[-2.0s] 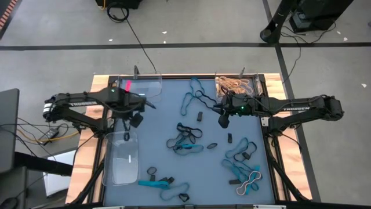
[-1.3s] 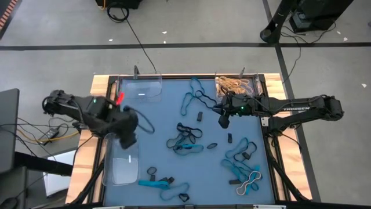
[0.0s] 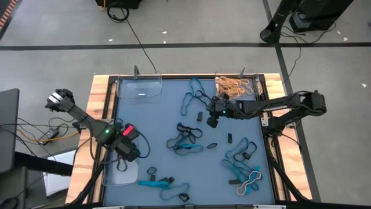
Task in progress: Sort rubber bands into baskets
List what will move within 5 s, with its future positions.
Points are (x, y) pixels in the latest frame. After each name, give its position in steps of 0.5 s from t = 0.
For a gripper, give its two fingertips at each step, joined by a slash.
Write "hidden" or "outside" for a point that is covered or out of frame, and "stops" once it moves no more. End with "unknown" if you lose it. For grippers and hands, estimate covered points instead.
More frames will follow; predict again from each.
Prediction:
long black rubber band: (206, 100) (206, 100) (206, 100) (206, 100) (206, 100) hidden (213, 106) (211, 115) (207, 129) (202, 132) (199, 134)
robot's left gripper: (132, 139)/(136, 145) (152, 130)/(155, 137) (156, 125)/(159, 131) (158, 125)/(161, 131) (158, 122)/(161, 128) (158, 119)/(162, 125) (159, 118)/(163, 124) (183, 119)/(186, 126) (198, 121)/(200, 129) (202, 124)/(204, 133) (201, 130)/(201, 130)
robot's right gripper: (206, 109)/(208, 106) (208, 109)/(209, 106) (208, 109)/(209, 106) (211, 113)/(212, 108) (210, 111)/(210, 105) (212, 113)/(212, 113) (214, 111)/(214, 111) (208, 121)/(208, 121) (209, 132)/(209, 132) (206, 134)/(206, 134) (203, 136)/(203, 135)

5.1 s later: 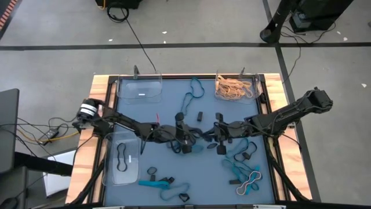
long black rubber band: (198, 135) (179, 135) hidden (133, 166) (131, 165) (130, 164) (130, 162) (129, 160) stops
short wide black rubber band: (200, 116) (200, 116) (200, 116) (200, 116) (200, 116) (200, 116) (199, 117) (197, 119) (193, 124) (184, 139) (185, 148)
robot's left gripper: (199, 129)/(199, 129) (177, 129)/(177, 129) (150, 145)/(150, 145) (129, 154)/(129, 154) (125, 151)/(126, 152) (122, 151)/(125, 156) (123, 150)/(125, 155) (135, 149)/(137, 154) (151, 138)/(153, 144) (175, 139)/(177, 145) (184, 142)/(185, 148)
robot's right gripper: (203, 136)/(203, 135) (202, 137)/(202, 130) (193, 142)/(194, 134) (192, 143)/(193, 135) (193, 138)/(195, 130) (197, 123)/(200, 116) (199, 121)/(199, 114) (198, 120)/(200, 114) (191, 125)/(191, 123) (185, 144)/(185, 143) (186, 146)/(186, 145)

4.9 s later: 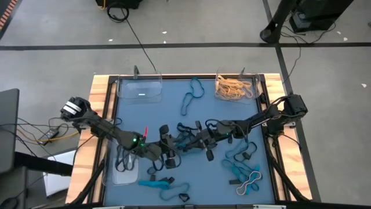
robot's left gripper: (184, 141)/(185, 148) (185, 143)/(186, 152) (187, 141)/(187, 146) (188, 148)/(188, 148) (186, 142)/(187, 150) (188, 145)/(188, 149) (185, 144)/(185, 144) (149, 139)/(149, 140) (124, 149)/(125, 150) (123, 146)/(127, 151) (124, 140)/(129, 146)
robot's right gripper: (186, 146)/(186, 145) (185, 144)/(185, 143) (186, 147)/(186, 146) (186, 146)/(185, 145) (186, 148)/(186, 147) (186, 146)/(186, 145) (186, 141)/(186, 136) (202, 132)/(205, 124) (208, 138)/(211, 131) (208, 145)/(210, 139) (210, 150)/(211, 144)

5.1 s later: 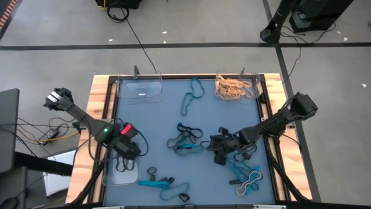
small oval black rubber band: (212, 146) hidden (195, 148) (191, 149) (190, 149) (190, 150) (190, 150) (178, 146) (166, 142) hidden hidden
robot's left gripper: (131, 139)/(136, 145) (154, 133)/(157, 141) (177, 141)/(179, 149) (185, 143)/(187, 151) (189, 145)/(189, 154) (190, 147)/(190, 154) (191, 152)/(191, 152) (182, 147)/(182, 147) (157, 143)/(157, 143) (138, 149)/(138, 149) (127, 149)/(127, 150)
robot's right gripper: (211, 151)/(211, 145) (208, 150)/(208, 150) (195, 150)/(195, 150) (191, 151)/(191, 151) (191, 151)/(191, 151) (191, 153)/(191, 152) (191, 152)/(191, 151) (193, 143)/(195, 136) (196, 140)/(198, 134) (196, 138)/(197, 132) (193, 140)/(194, 134)

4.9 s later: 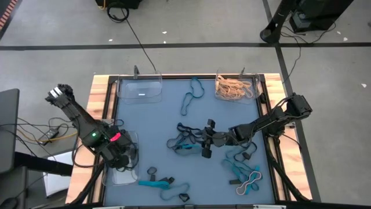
thick long black rubber band: (190, 130) (190, 130) (189, 131) (188, 132) (187, 134) (187, 136) (187, 139) (186, 141) (184, 141) (183, 142) (168, 144)
robot's left gripper: (127, 149)/(127, 149) (122, 147)/(125, 151) (121, 145)/(125, 152) (126, 141)/(129, 148) (138, 143)/(141, 151) (159, 138)/(161, 147) (179, 136)/(181, 145) (184, 138)/(185, 143) (185, 141)/(185, 141) (182, 142)/(182, 142) (171, 138)/(171, 139)
robot's right gripper: (193, 140)/(194, 134) (193, 134)/(195, 128) (195, 132)/(197, 126) (196, 131)/(196, 131) (190, 135)/(190, 135) (189, 140)/(189, 140) (188, 143)/(188, 143) (187, 145)/(187, 145) (188, 145)/(188, 143) (189, 139)/(189, 136) (191, 132)/(192, 129)

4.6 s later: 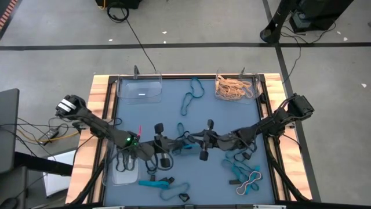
thick long black rubber band: (183, 142) (164, 144) (146, 146) (137, 151) (130, 156) (128, 161) (128, 161) hidden hidden hidden (127, 161)
robot's left gripper: (180, 142)/(180, 142) (169, 139)/(169, 140) (148, 142)/(148, 142) (133, 151)/(133, 151) (122, 154)/(122, 154) (124, 151)/(124, 151) (127, 155)/(127, 156) (124, 152)/(127, 158) (141, 139)/(143, 147) (163, 138)/(165, 147) (174, 138)/(176, 146)
robot's right gripper: (189, 137)/(190, 134) (191, 132)/(192, 130) (186, 138)/(187, 133) (186, 139)/(187, 133) (187, 141)/(187, 134) (187, 141)/(187, 139) (186, 141)/(186, 141) (185, 146)/(185, 145) (183, 146)/(183, 146) (182, 142)/(182, 142) (182, 142)/(182, 142)

